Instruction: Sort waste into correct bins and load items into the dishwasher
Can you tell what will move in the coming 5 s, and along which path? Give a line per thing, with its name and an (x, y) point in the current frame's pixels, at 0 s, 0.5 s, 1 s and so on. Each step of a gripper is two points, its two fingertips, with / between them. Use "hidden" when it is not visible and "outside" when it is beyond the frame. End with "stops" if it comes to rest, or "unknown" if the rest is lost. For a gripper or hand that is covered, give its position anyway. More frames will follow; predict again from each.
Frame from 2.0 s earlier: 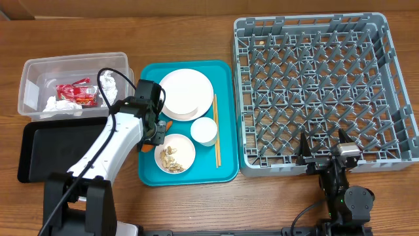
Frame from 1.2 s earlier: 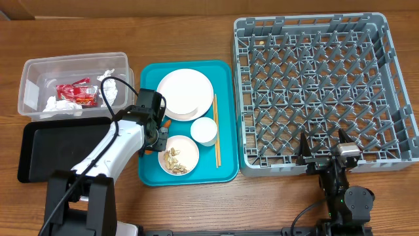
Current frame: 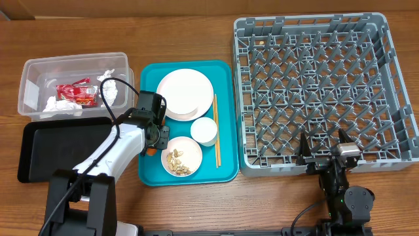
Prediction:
orange carrot: (157, 138) (157, 138) (157, 138) (157, 138) (157, 138) (155, 132) (152, 111) (135, 105) (104, 121) (72, 137) (70, 145)
robot's left gripper: (149, 138)/(161, 140) (150, 137)/(161, 139) (150, 138)/(160, 139) (150, 139)/(161, 141) (152, 140)/(156, 141) (149, 133)/(154, 134) (153, 110)/(158, 110) (117, 105)/(122, 102) (59, 126)/(61, 121) (67, 144)/(68, 140) (72, 150)/(73, 146)

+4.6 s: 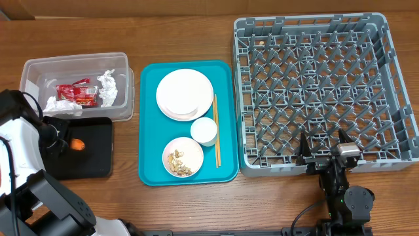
orange carrot: (65, 140) (71, 146) (71, 149) (70, 152) (69, 154) stops
robot's left gripper: (69, 145)/(70, 141) (74, 153)/(75, 148) (70, 150)/(72, 138) (71, 143)/(71, 143) (77, 154)/(77, 154) (80, 159)/(80, 159) (70, 156)/(70, 155) (107, 137)/(107, 137) (148, 125)/(148, 125) (176, 143)/(176, 143) (186, 147)/(186, 147)

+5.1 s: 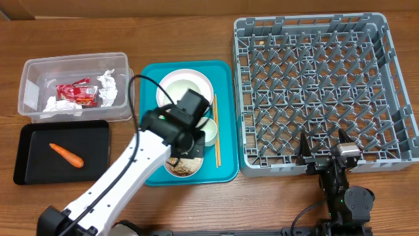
pale pink bowl: (183, 157) (183, 157) (183, 157) (183, 157) (183, 157) (183, 157) (179, 157) (175, 157) (171, 157) (137, 144) (103, 131)
rice and peanut shell scraps: (180, 161) (180, 161) (180, 161) (180, 161) (180, 161) (180, 161) (177, 161) (174, 162) (170, 162) hidden hidden
wooden chopstick: (218, 130) (218, 130) (218, 130) (218, 130) (218, 130) (218, 130) (220, 130) (222, 129) (225, 129) (226, 129) (228, 129)
robot's left gripper: (190, 150)/(191, 150) (193, 159)/(197, 159) (196, 162)/(201, 163) (196, 161)/(203, 163) (198, 163)/(205, 165) (196, 162)/(202, 164) (195, 164)/(201, 166) (196, 166)/(197, 166) (189, 163)/(189, 163) (180, 146)/(181, 146) (134, 116)/(134, 116)

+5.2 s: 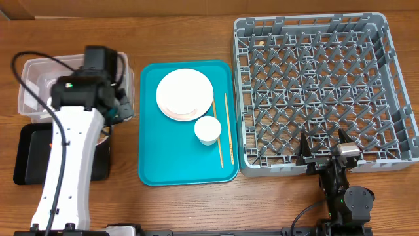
pale pink bowl: (90, 126) (85, 119) (63, 126) (68, 131) (69, 132) (63, 129) (63, 130) (62, 130) (72, 130) (96, 130) (119, 131)
rice and peanut shell scraps: hidden (87, 124) (64, 132) (68, 141) (73, 152) (73, 155) stops
robot's left gripper: (112, 116)/(112, 116) (106, 109)/(107, 109) (75, 111)/(75, 111) (70, 123)/(70, 123) (74, 126)/(74, 126) (61, 129)/(61, 129) (60, 130)/(60, 130) (60, 130)/(60, 130) (68, 131)/(68, 131) (101, 120)/(101, 120) (123, 122)/(123, 122)

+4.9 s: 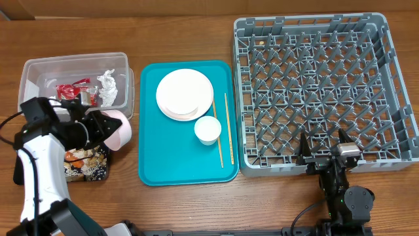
pale pink bowl: (115, 130) (135, 135) (154, 139) (164, 146) (167, 148) stops
robot's left gripper: (120, 122)/(121, 122) (140, 123)/(140, 123) (175, 138)/(175, 138) (183, 148)/(183, 148) (177, 151)/(188, 152) (178, 130)/(191, 131) (183, 126)/(195, 127) (188, 128)/(199, 127) (193, 133)/(196, 133) (193, 131)/(198, 131) (196, 129)/(196, 129)

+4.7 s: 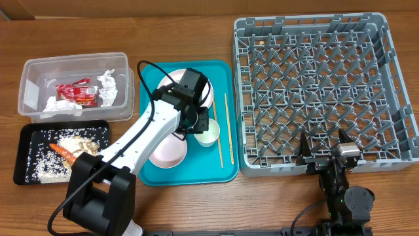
white cup: (206, 132) (208, 130) (204, 115) (187, 93) (194, 92) (208, 95) (222, 101) (230, 106) (234, 108) (234, 106) (234, 104)
robot's left gripper: (194, 127)/(199, 127) (196, 129)/(196, 129) (190, 112)/(190, 112) (172, 92)/(172, 92) (179, 92)/(179, 92) (198, 94)/(198, 94) (211, 98)/(211, 98) (215, 99)/(215, 99) (223, 105)/(223, 105) (223, 105)/(223, 105) (218, 102)/(220, 103)
robot's right gripper: (303, 133)/(339, 129) (303, 133)/(339, 129) (303, 133)/(339, 129) (285, 142)/(315, 129) (279, 152)/(301, 127) (269, 139)/(268, 112) (267, 126)/(262, 108) (243, 128)/(242, 105) (233, 126)/(234, 104) (233, 123)/(234, 104) (233, 119)/(235, 101)

